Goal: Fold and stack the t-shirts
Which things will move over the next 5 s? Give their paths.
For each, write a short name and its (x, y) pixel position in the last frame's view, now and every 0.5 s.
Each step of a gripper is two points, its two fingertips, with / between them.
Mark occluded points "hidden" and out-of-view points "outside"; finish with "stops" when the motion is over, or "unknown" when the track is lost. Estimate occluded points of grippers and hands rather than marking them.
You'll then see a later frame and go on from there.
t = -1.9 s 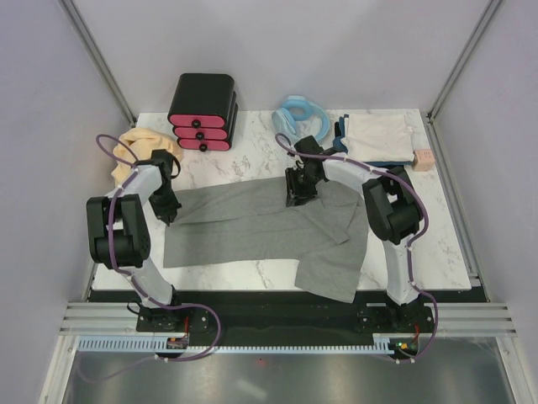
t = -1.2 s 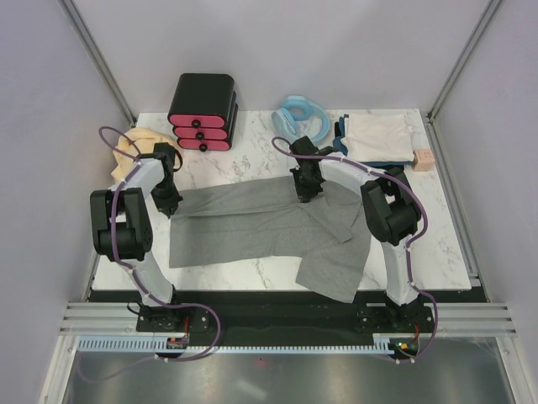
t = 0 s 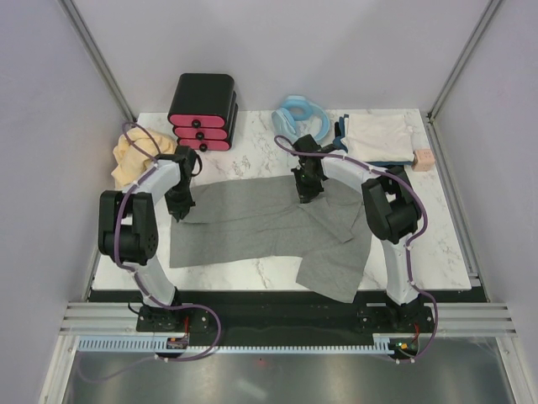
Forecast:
robot's left gripper: (178, 220)/(178, 220) (164, 180)/(164, 180) (177, 219)/(177, 219) (170, 201)/(179, 199) (184, 205)/(184, 205) (182, 204)/(182, 204) (179, 200)/(179, 200) (183, 182)/(185, 181) (181, 185)/(183, 184) (182, 189)/(184, 188) (183, 190)/(185, 189)
robot's right gripper: (302, 203)/(302, 203) (301, 205)/(301, 205) (302, 206)/(302, 206) (304, 205)/(306, 204) (304, 204)/(307, 204) (306, 208)/(308, 208) (305, 209)/(308, 209) (299, 196)/(307, 195) (314, 203)/(329, 202) (313, 206)/(326, 205) (318, 211)/(321, 211)

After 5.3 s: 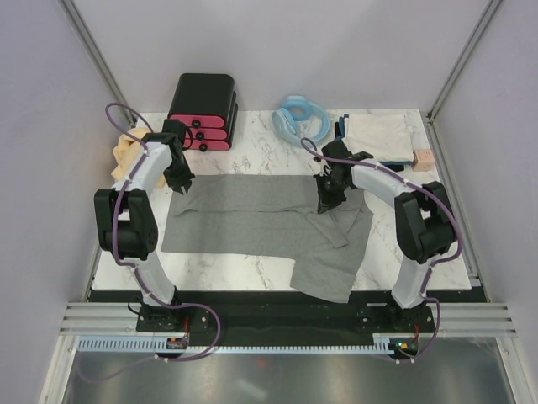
robot's right gripper: (320, 211)/(320, 211) (298, 224)/(307, 223) (325, 195)/(339, 193) (321, 206)/(335, 204) (324, 214)/(337, 212) (319, 212)/(332, 209) (323, 212)/(336, 209) (326, 220)/(338, 217) (313, 226)/(324, 223) (310, 215)/(322, 212) (326, 224)/(337, 221)

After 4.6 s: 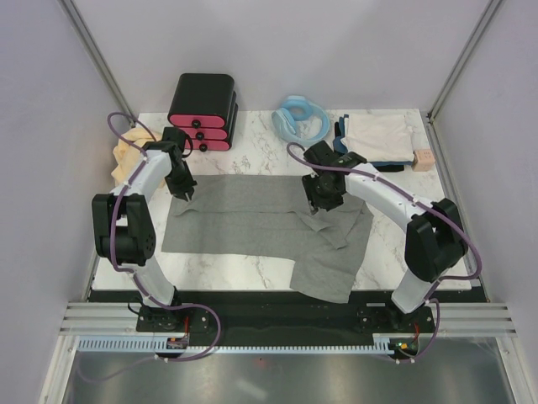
robot's right gripper: (313, 212)/(326, 210) (326, 225)/(337, 222) (322, 229)/(334, 226) (317, 225)/(329, 222) (335, 236)/(346, 233) (338, 232)/(350, 229) (345, 229)/(357, 227) (341, 227)/(354, 224) (327, 228)/(341, 226) (329, 245)/(342, 242) (329, 244)/(339, 242)

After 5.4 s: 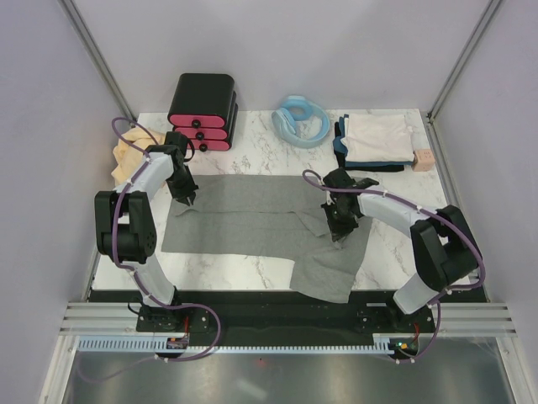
robot's right gripper: (334, 239)/(334, 239) (323, 234)/(323, 234) (334, 255)/(340, 252) (323, 235)/(335, 229) (320, 236)/(332, 229) (318, 240)/(330, 232) (318, 232)/(321, 230) (317, 228)/(318, 227) (314, 221)/(315, 220) (312, 229)/(321, 223) (323, 225)/(333, 220)

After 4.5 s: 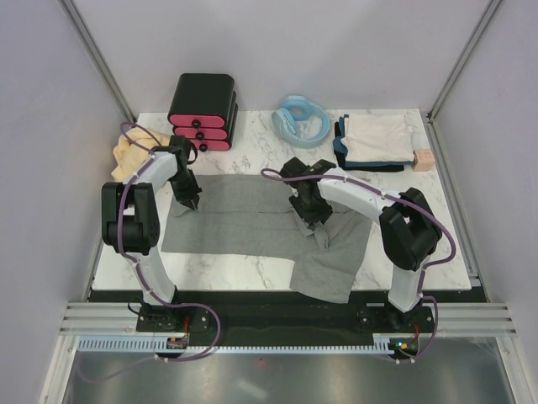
robot's left gripper: (195, 208)/(196, 207) (195, 206)/(196, 206) (211, 191)/(212, 191) (269, 185)/(270, 185) (294, 210)/(295, 210) (307, 225)/(307, 225) (304, 231)/(304, 231) (298, 229)/(299, 229) (284, 199)/(286, 199) (228, 197)/(230, 197) (227, 197)/(227, 197)
robot's right gripper: (312, 229)/(321, 223) (323, 225)/(333, 220) (330, 215)/(338, 212) (333, 224)/(341, 221) (329, 224)/(338, 222) (331, 225)/(333, 225) (334, 221)/(334, 221) (333, 213)/(335, 213) (340, 207)/(344, 208) (331, 193)/(336, 193) (339, 190)/(342, 191)

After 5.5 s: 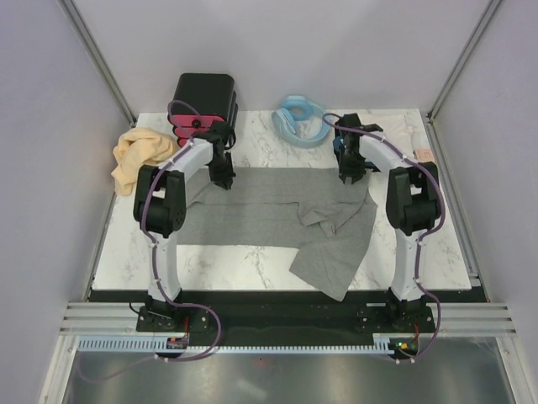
robot's left gripper: (229, 188)/(230, 187) (230, 186)/(234, 185) (233, 205)/(237, 204) (232, 206)/(236, 205) (231, 210)/(235, 209) (229, 214)/(232, 214) (227, 220)/(231, 219) (225, 224)/(229, 224) (225, 226)/(228, 226) stops
robot's right gripper: (345, 182)/(352, 182) (342, 188)/(354, 190) (315, 208)/(325, 212) (304, 226)/(316, 231) (317, 222)/(331, 231) (315, 218)/(323, 232) (301, 218)/(309, 231) (300, 208)/(303, 212) (298, 207)/(298, 207) (292, 225)/(292, 225) (291, 213)/(303, 224)

